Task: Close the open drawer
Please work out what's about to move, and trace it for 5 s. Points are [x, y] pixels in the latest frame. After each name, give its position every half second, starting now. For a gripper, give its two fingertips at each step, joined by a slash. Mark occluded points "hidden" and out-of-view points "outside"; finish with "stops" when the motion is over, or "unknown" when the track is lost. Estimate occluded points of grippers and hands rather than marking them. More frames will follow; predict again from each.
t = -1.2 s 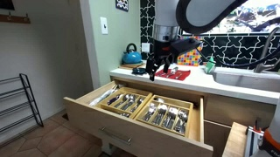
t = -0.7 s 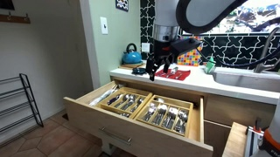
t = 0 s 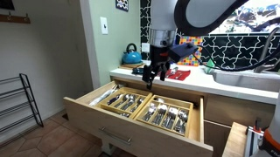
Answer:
wooden cutlery drawer: [139, 121] [139, 121] [139, 121] [139, 121] [139, 121] [139, 121] [140, 121] [143, 118] [147, 112] [152, 105] [156, 99]
gripper: [161, 80]/[150, 88] [150, 102]/[140, 110] [132, 123]/[128, 125] [126, 134]/[126, 134] [129, 131]/[129, 132] [133, 129]/[133, 129] [134, 127]/[134, 127] [137, 123]/[137, 123] [144, 114]/[144, 114] [152, 104]/[152, 104] [161, 96]/[161, 96]

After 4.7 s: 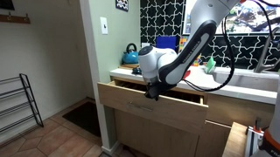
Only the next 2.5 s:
wooden cutlery drawer: [154, 102] [158, 97] [159, 95] stops
gripper: [156, 99]/[156, 99] [164, 94]/[164, 94] [166, 93]/[165, 93] [157, 90]/[153, 91] [159, 82]/[148, 85] [179, 67]/[169, 71]

